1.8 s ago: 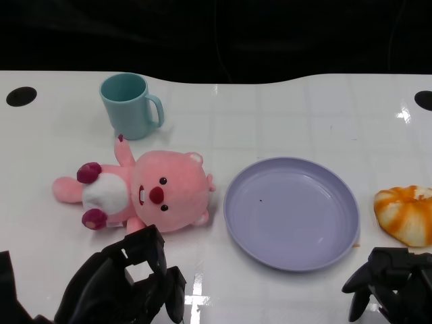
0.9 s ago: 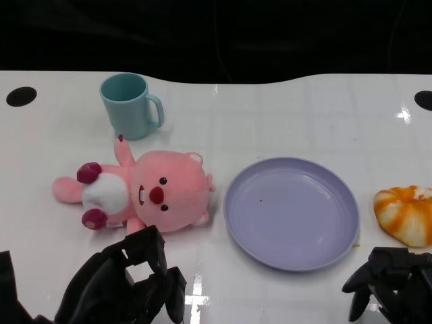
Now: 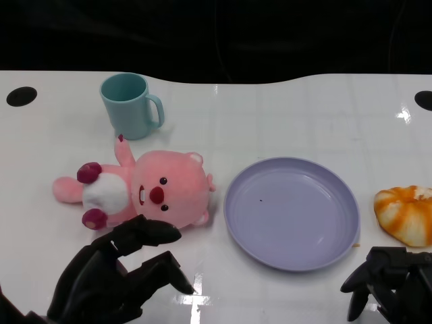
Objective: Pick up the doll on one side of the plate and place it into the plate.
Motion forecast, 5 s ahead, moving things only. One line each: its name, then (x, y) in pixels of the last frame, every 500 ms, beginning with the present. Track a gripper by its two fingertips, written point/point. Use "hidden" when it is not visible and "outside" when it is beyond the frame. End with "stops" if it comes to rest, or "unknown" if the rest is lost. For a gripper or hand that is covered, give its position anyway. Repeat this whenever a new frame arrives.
pink plush doll: (143, 191) (143, 191) (143, 191) (143, 191) (143, 191) (143, 191) (144, 189) (145, 188) (146, 191) (147, 194) (151, 176)
left gripper: (192, 292)/(180, 235) (177, 263)/(173, 188) (162, 233)/(166, 140) (141, 227)/(158, 132) (127, 225)/(149, 135) (119, 219)/(139, 144) (118, 214)/(134, 157) (120, 211)/(132, 167) (123, 214)/(133, 173) (131, 217)/(136, 176) (136, 199)/(140, 153)

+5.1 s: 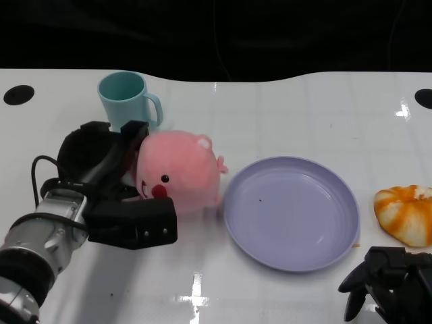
pink plush doll: (151, 171) (171, 154) (222, 159) (269, 167) (295, 185) (288, 195) (286, 198) stops
left gripper: (137, 194)/(141, 147) (155, 177)/(162, 128) (202, 182)/(213, 134) (245, 189)/(258, 143) (269, 205)/(285, 157) (264, 210)/(291, 152) (261, 204)/(300, 128) (254, 197)/(294, 119) (250, 188)/(276, 134) (223, 180)/(244, 163) (202, 219)/(211, 203)

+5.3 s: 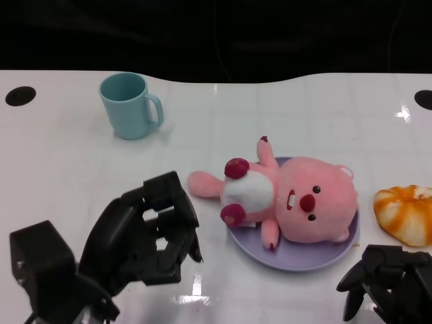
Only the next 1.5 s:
left gripper: (200, 262)/(196, 226) (201, 303)/(194, 265) (199, 320)/(194, 283) (194, 323)/(190, 287)

